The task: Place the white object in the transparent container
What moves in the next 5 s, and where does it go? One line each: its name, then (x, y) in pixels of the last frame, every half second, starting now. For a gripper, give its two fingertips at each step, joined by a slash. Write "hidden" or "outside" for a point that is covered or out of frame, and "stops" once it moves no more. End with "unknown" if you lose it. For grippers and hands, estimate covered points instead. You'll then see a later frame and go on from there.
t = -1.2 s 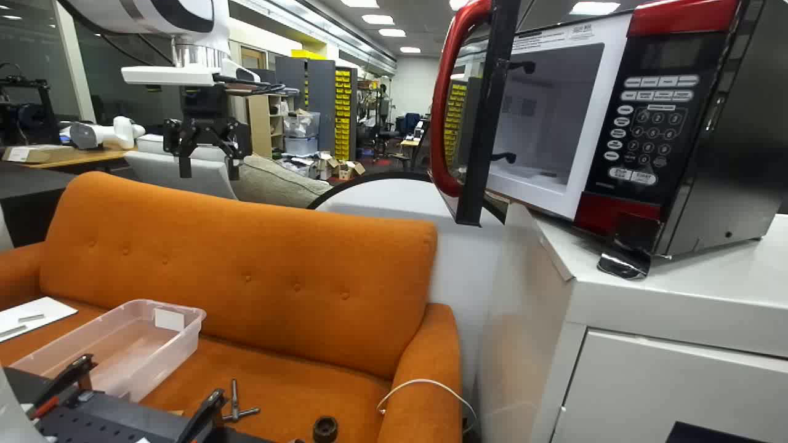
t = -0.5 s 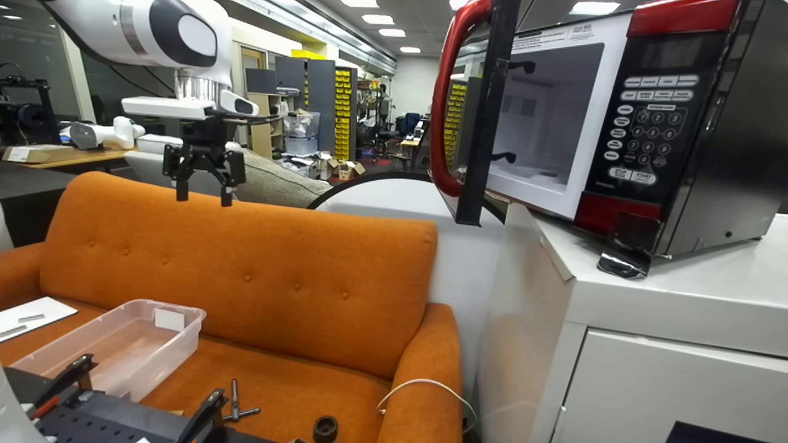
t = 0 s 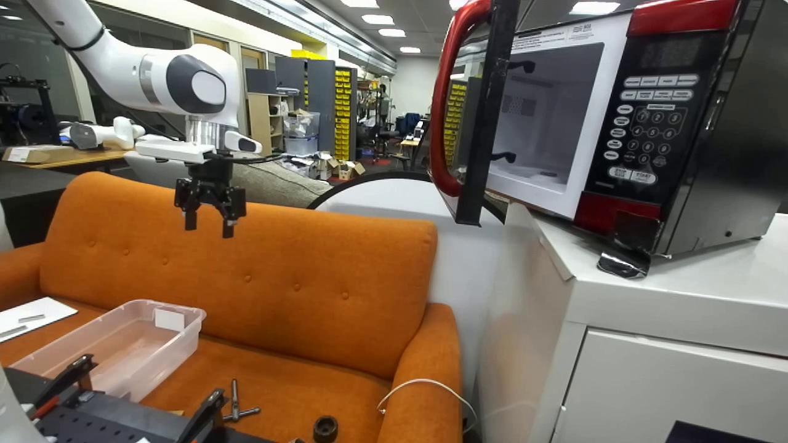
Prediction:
gripper: (229, 236)/(194, 229) (229, 234)/(195, 227) (250, 282)/(225, 268) (252, 315)/(233, 297) (252, 315)/(233, 296) (255, 328)/(239, 307) (250, 358)/(238, 334) (250, 366)/(238, 342) (243, 370)/(232, 345) (221, 394)/(210, 368) (215, 416)/(205, 389)

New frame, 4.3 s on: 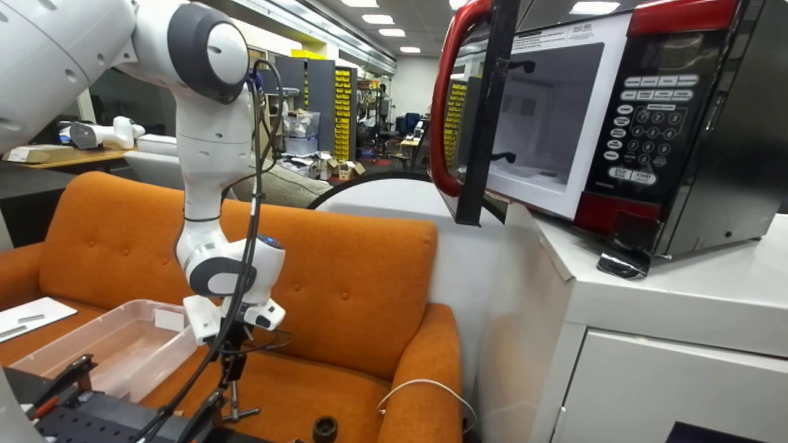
small white ball: hidden hidden hidden hidden hidden hidden hidden (186, 406) (170, 381) (143, 354) (121, 368)
gripper: (223, 385)/(212, 359) (215, 413)/(205, 386) (216, 415)/(206, 388) (208, 431)/(198, 403) (210, 437)/(201, 410) (210, 440)/(202, 417) (207, 436)/(203, 425) (199, 431)/(195, 420) (191, 382)/(184, 372) (133, 349)/(123, 340) (72, 356)/(50, 346)

